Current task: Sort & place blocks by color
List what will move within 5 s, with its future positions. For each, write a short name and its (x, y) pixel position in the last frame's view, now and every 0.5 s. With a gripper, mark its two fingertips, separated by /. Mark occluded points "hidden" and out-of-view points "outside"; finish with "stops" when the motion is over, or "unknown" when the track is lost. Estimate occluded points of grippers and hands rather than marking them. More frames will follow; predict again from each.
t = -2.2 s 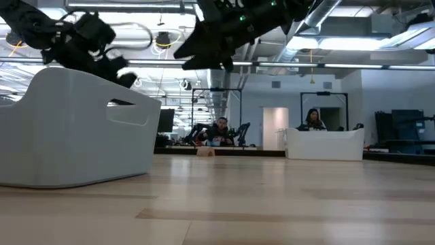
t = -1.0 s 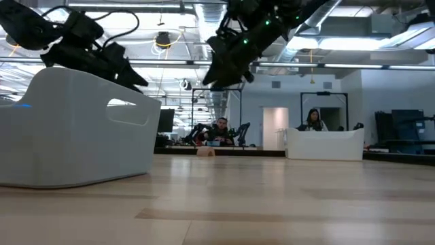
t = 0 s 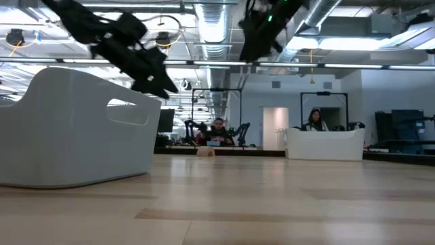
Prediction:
wooden arch block: (206, 151) (206, 151) (207, 151) (208, 152) (207, 151) (207, 151) (207, 151) (207, 151) (207, 151) (209, 148) (206, 121)
robot's left gripper: (168, 97)/(176, 92) (194, 134)/(202, 131) (203, 146)/(212, 147) (198, 153)/(207, 153) (199, 156)/(205, 154) (212, 133)/(217, 127) (215, 127)/(221, 126) (202, 141)/(212, 141) (199, 153)/(208, 154) (202, 154)/(205, 154) (200, 127)/(202, 124)
robot's right gripper: (239, 63)/(245, 66) (238, 47)/(242, 50) (247, 26)/(252, 29) (251, 16)/(255, 19) (251, 16)/(255, 19) (252, 16)/(256, 19) (252, 17)/(256, 20) (250, 17)/(255, 20) (250, 16)/(255, 19) (251, 20)/(256, 23) (255, 69)/(260, 71)

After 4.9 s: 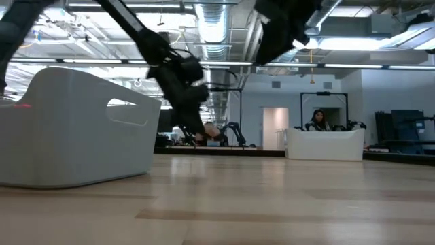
wooden arch block: (207, 133) (200, 73) (197, 65) (196, 70) (195, 73) (199, 72) (218, 74) (236, 75) hidden hidden hidden
robot's left gripper: (202, 137)/(204, 134) (196, 80)/(196, 74) (199, 62)/(198, 56) (194, 76)/(195, 70) (192, 82)/(193, 78) (192, 80)/(193, 75) (192, 82)/(193, 74) (179, 84)/(180, 72) (171, 43)/(168, 26) (176, 48)/(172, 31) (151, 7)/outside
robot's right gripper: (256, 63)/(261, 64) (230, 49)/(235, 50) (218, 65)/(223, 65) (212, 89)/(218, 84) (201, 76)/(210, 68) (198, 70)/(207, 61) (199, 67)/(200, 65) (238, 75)/(240, 72) (321, 118)/(323, 117) (316, 120)/(325, 116) (278, 16)/(277, 23)

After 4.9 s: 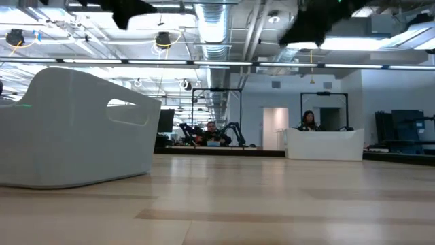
robot's left gripper: (158, 13)/outside outside (119, 24)/(113, 6) (117, 23)/(117, 23) (118, 30)/(118, 30) (121, 51)/(121, 51) (121, 64)/(121, 64) stops
robot's right gripper: (278, 47)/(282, 52) (303, 15)/(302, 17) (325, 22)/(325, 23) (333, 35)/(332, 36) (332, 41)/(331, 41) (331, 45)/(331, 45) (330, 62)/(329, 64) (337, 95)/(335, 95) stops

